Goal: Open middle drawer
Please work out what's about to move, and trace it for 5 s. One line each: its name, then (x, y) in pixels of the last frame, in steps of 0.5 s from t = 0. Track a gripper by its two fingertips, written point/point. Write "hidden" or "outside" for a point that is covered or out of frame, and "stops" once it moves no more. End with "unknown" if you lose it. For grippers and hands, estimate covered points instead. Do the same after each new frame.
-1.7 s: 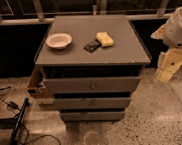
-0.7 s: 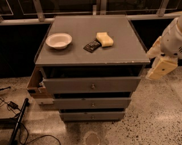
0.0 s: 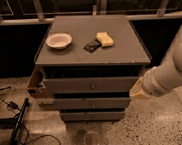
robot gripper: (130, 93)/(130, 96) (129, 93)/(129, 96) (128, 97)/(128, 100) (126, 103)/(126, 105) (119, 106)/(119, 108) (115, 110)/(115, 112) (115, 113)/(115, 115) (117, 110)/(115, 119) (120, 100)/(117, 127) (119, 98)/(115, 126) (117, 96)/(113, 124)

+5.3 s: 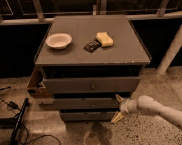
gray drawer with metal knob: (92, 102) (92, 102) (92, 102) (92, 102) (92, 102) (92, 102) (92, 102) (92, 103) (92, 104) (92, 105) (92, 107)
robot gripper: (115, 94)/(111, 123) (113, 93)/(110, 120) (112, 93)/(109, 119) (110, 93)/(109, 118) (111, 93)/(109, 119) (111, 94)/(110, 119) (111, 94)/(111, 120) (113, 96)/(113, 121) (114, 97)/(116, 123) (114, 100)/(118, 124) (116, 103)/(122, 126)

